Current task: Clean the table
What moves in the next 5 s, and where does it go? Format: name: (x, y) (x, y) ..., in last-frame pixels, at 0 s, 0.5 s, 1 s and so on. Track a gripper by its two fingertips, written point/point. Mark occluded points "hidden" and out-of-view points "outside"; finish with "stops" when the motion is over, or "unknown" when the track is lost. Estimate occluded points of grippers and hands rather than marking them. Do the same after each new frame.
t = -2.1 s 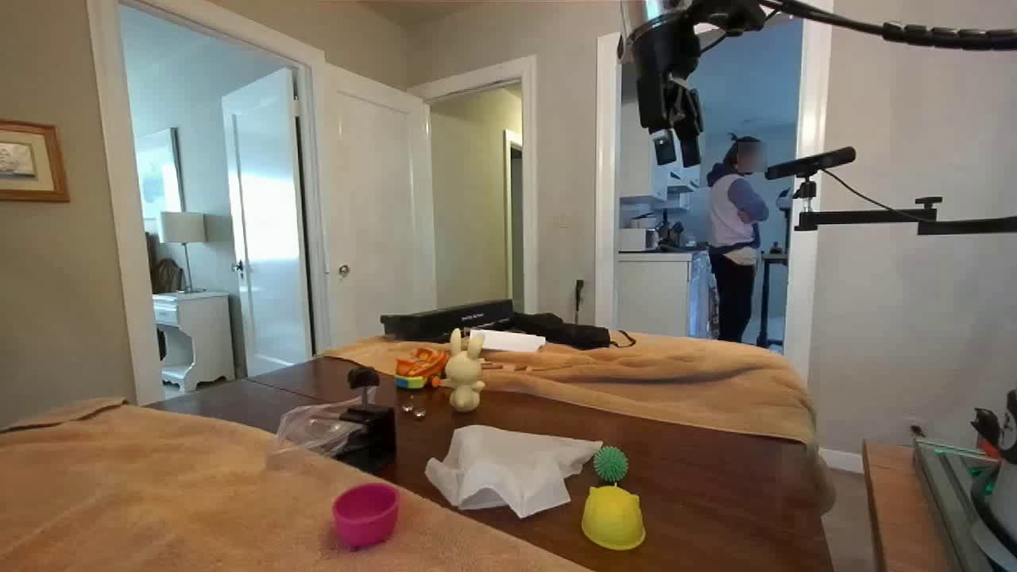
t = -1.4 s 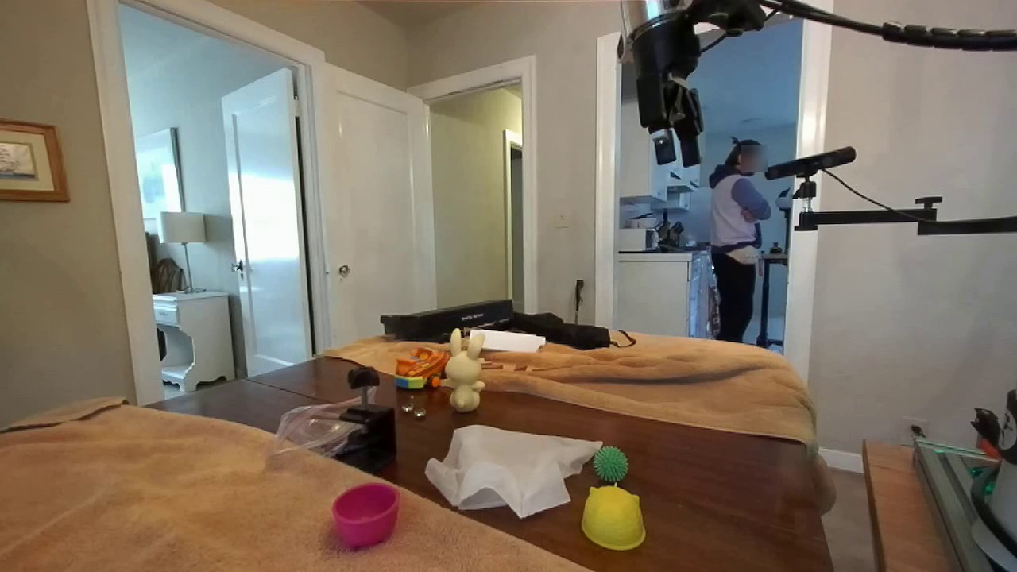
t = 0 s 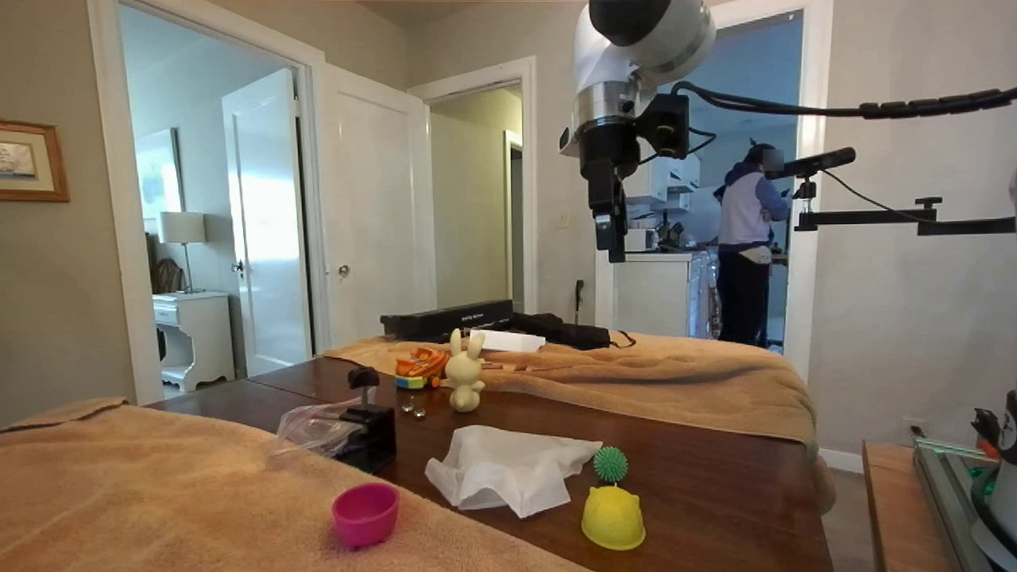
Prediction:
white paper towel: (510, 467) (510, 467) (510, 467) (510, 467) (510, 467) (510, 467) (510, 467) (510, 467) (510, 469) (513, 461) (529, 444)
gripper: (617, 262)/(606, 251) (625, 272)/(615, 263) (595, 315)/(587, 314) (566, 361)/(567, 369) (560, 391)/(567, 405) (547, 407)/(558, 425) (546, 402)/(555, 424) (530, 409)/(526, 436) (533, 442)/(525, 474) (529, 458)/(524, 475) (538, 448)/(538, 448)

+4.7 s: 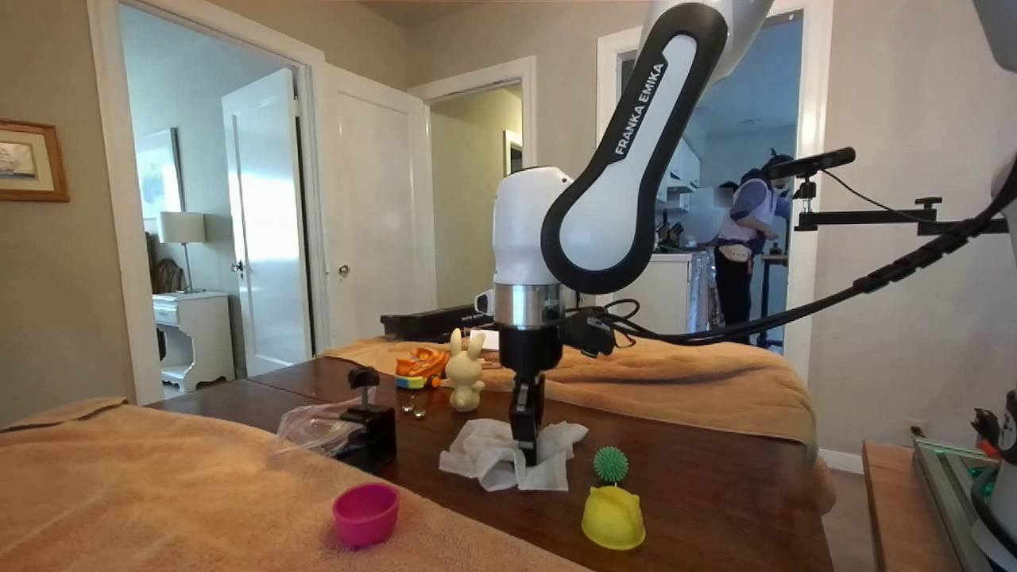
white paper towel: (513, 454) (542, 434) (548, 431) (543, 435) (512, 445) (504, 440) (534, 429) (553, 425) (526, 434) (504, 441) (498, 454)
gripper: (528, 455)/(526, 463) (551, 439)/(551, 439) (577, 432)/(577, 432) (564, 441)/(564, 441) (527, 453)/(527, 454) (509, 451)/(509, 452) (550, 432)/(550, 432) (571, 429)/(571, 430) (533, 441)/(533, 441) (519, 444)/(518, 448) (511, 383)/(497, 406)

